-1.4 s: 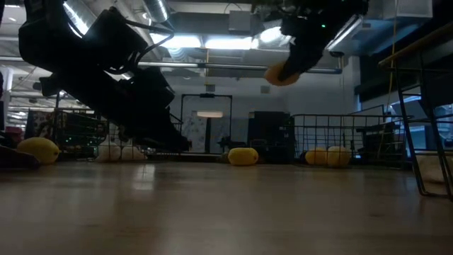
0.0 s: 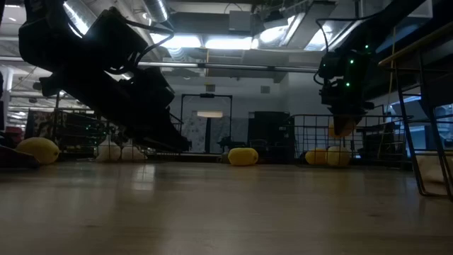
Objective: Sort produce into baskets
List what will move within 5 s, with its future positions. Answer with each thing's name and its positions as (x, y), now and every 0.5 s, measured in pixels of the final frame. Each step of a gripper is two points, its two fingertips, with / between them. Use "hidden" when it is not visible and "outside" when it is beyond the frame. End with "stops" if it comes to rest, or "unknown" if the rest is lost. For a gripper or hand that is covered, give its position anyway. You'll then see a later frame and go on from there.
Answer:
orange: (341, 127) (345, 134) (348, 135) (349, 136) (355, 142) (365, 154) (361, 157) stops
robot's right gripper: (337, 134)/(347, 134) (343, 141)/(352, 140) (344, 142)/(355, 141) (349, 144)/(359, 142) (348, 144)/(359, 142) (347, 144)/(360, 141) (345, 138)/(357, 136) (320, 106)/(331, 110) (281, 82)/(287, 88) (259, 67)/(262, 74) (248, 105)/(250, 102)

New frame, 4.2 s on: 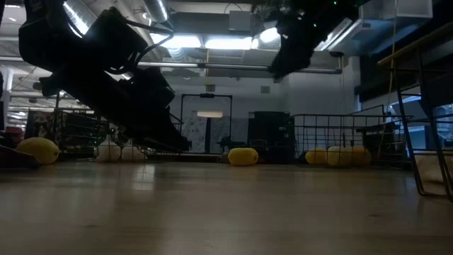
yellow lemon: (242, 157) (242, 157) (242, 157) (242, 157) (242, 157) (242, 157) (242, 157) (241, 150) (242, 112) (263, 72) (294, 65)
robot's right gripper: (270, 71)/(274, 78) (251, 78)/(253, 82) (247, 112)/(248, 108) (233, 114)/(235, 111) (240, 148)/(242, 142) (240, 161)/(241, 153) (241, 165)/(242, 158) (243, 163)/(244, 159) (236, 115)/(237, 114) (261, 71)/(262, 71) (293, 68)/(295, 69)

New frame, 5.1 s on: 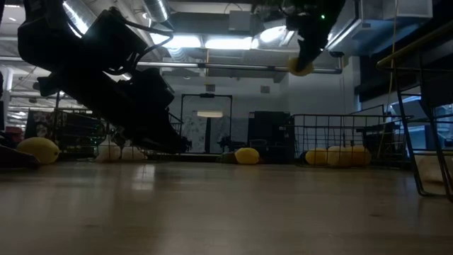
yellow lemon: (300, 67) (322, 84) (352, 121) (350, 126) (348, 135) (345, 136) (347, 137) (347, 141) (348, 155) hidden hidden
robot's right gripper: (298, 72)/(301, 72) (317, 87)/(323, 89) (348, 122)/(355, 123) (346, 127)/(354, 127) (344, 139)/(353, 139) (339, 139)/(347, 138) (344, 141)/(352, 140) (344, 141)/(353, 140) (341, 142)/(354, 140) (328, 116)/(340, 118) (292, 86)/(299, 93)

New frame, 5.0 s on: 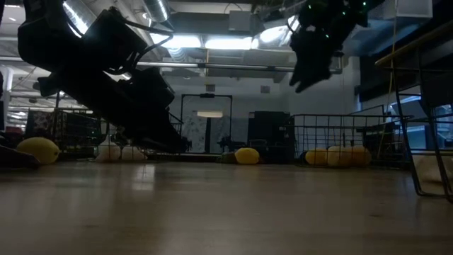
purple sweet potato: (7, 157) (7, 157) (7, 157) (7, 157) (7, 157) (7, 157) (10, 157) (31, 150) (98, 125) (136, 91) (172, 60)
robot's left gripper: (177, 151)/(186, 149) (183, 146)/(191, 142) (169, 121)/(173, 113) (103, 121)/(108, 114) (48, 136)/(54, 135) (6, 157)/(10, 159) outside (21, 166)/(21, 166) (129, 124)/(130, 119) (174, 76)/(176, 68) (197, 51)/(200, 41)
robot's right gripper: (290, 84)/(296, 92) (252, 50)/(253, 65) (237, 50)/(239, 66) (237, 51)/(239, 66) (235, 59)/(237, 73) (234, 68)/(236, 81) (234, 70)/(236, 82) (234, 69)/(236, 82) (215, 74)/(218, 90) (186, 72)/(191, 93) (167, 49)/(175, 72)

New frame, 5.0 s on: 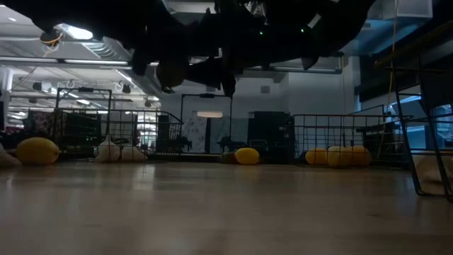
purple sweet potato: (172, 60) (177, 62) (178, 62) (218, 48) (301, 14) (377, 2) (433, 4) hidden hidden hidden hidden
wire basket with wooden rim: (427, 117) (427, 117) (427, 117) (427, 117) (427, 117) (427, 117) (427, 117) (426, 117) (418, 115) stops
robot's left gripper: (196, 51)/(199, 41) (201, 50)/(204, 40) (201, 54)/(205, 39) (184, 58)/(187, 43) (177, 70)/(181, 56) (177, 71)/(182, 57) (179, 76)/(186, 64) stops
robot's right gripper: (168, 50)/(176, 73) (170, 58)/(174, 69) (170, 57)/(173, 68) (201, 51)/(202, 60) (285, 11)/(279, 24) outside outside outside outside outside outside

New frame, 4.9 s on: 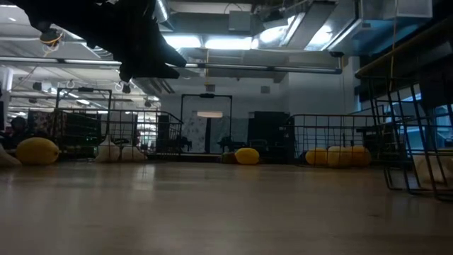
robot's right gripper: outside outside outside/(432, 14) (389, 34)/(385, 42) (404, 90)/(407, 94) (410, 117)/(417, 124) (424, 134)/(428, 146) (436, 147)/(439, 160) (415, 160)/(417, 172) (410, 169)/(412, 177) (423, 143)/(431, 150)

